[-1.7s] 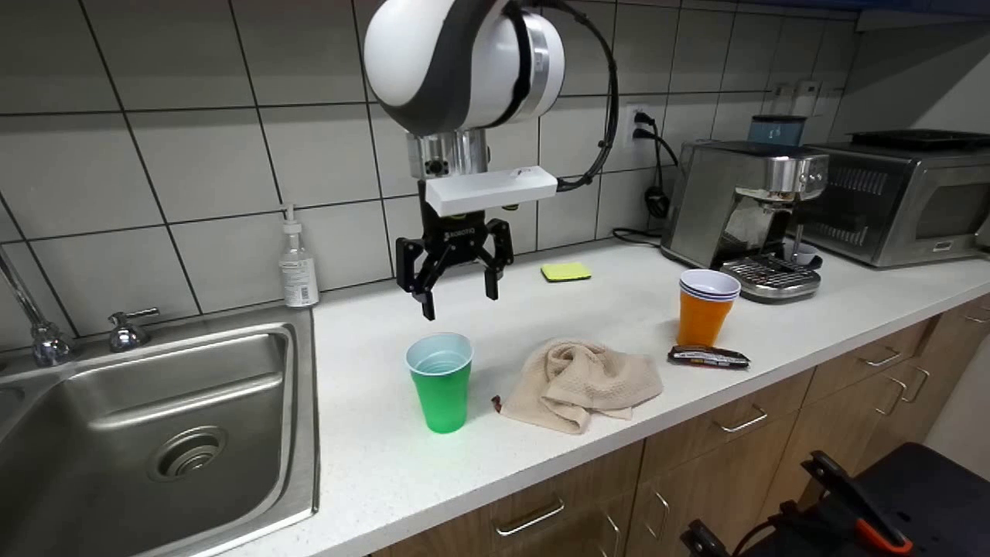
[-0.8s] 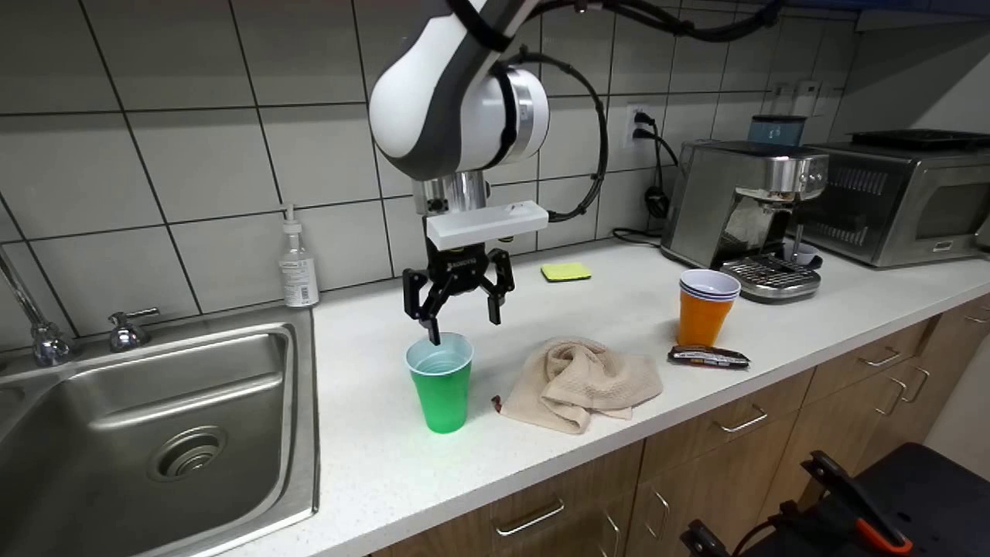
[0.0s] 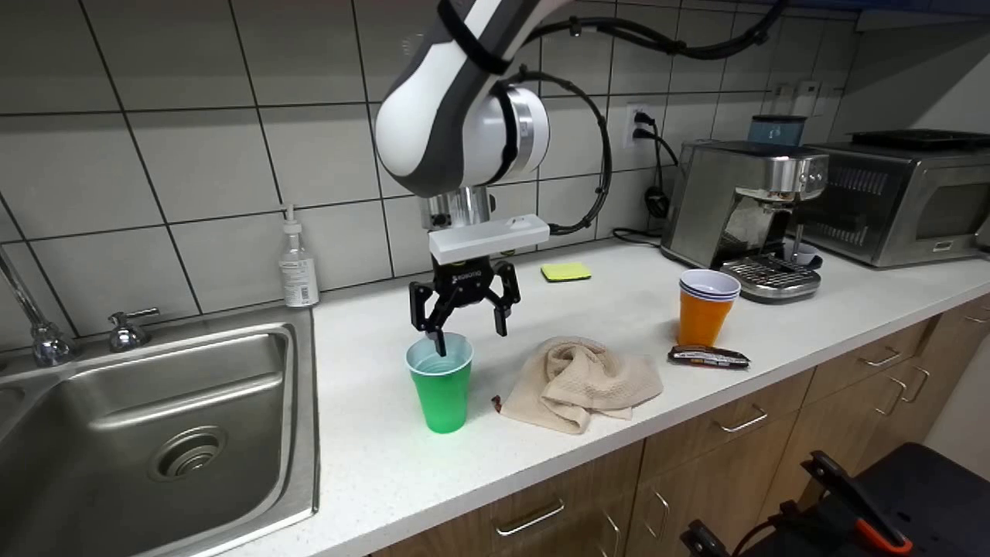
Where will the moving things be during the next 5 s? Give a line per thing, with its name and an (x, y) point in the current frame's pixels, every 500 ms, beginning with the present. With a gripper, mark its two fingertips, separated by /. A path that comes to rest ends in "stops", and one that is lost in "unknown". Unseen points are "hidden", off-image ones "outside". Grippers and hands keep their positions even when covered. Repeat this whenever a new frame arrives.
green plastic cup: (441, 384) (441, 384) (441, 383) (440, 379) (435, 365) (431, 330) (458, 299) (485, 268) (523, 245) (571, 230) (618, 225)
gripper: (499, 335)/(445, 354) (497, 343)/(443, 363) (484, 358)/(459, 367) (469, 358)/(466, 359) (465, 347)/(462, 348) (455, 310)/(453, 311) (474, 273)/(471, 274) (510, 249)/(508, 250) (554, 232)/(551, 232) (604, 219)/(601, 219) (651, 214)/(648, 214)

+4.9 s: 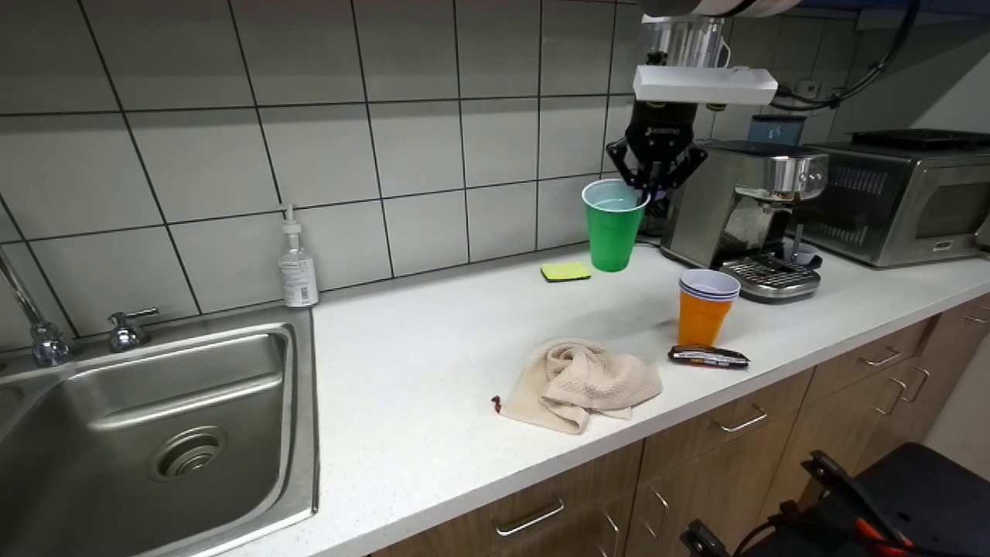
green plastic cup: (613, 224) (653, 225) (687, 228) (711, 232) (720, 239) (722, 246) (721, 253) (717, 259) (714, 265) (709, 283) (705, 303)
gripper: (645, 214)/(642, 214) (689, 216)/(686, 216) (722, 217)/(719, 217) (749, 223)/(746, 223) (756, 229)/(753, 228) (757, 240)/(753, 240) (757, 241)/(754, 240) (754, 248)/(751, 248) (748, 256)/(745, 256) (749, 260)/(734, 259) (768, 254)/(717, 250)

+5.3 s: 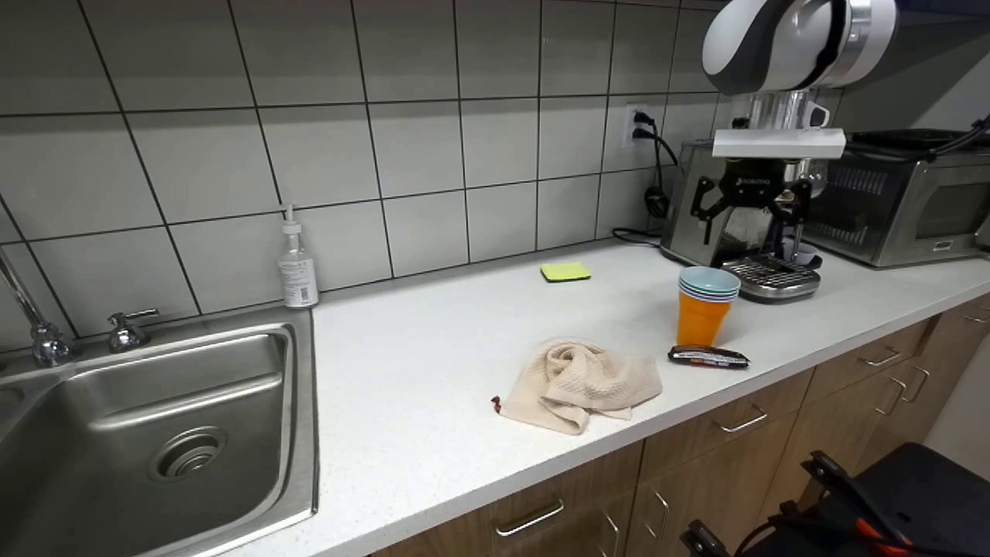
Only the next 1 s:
gripper: (773, 248)/(711, 245) (758, 240)/(696, 237) (721, 223)/(661, 221)

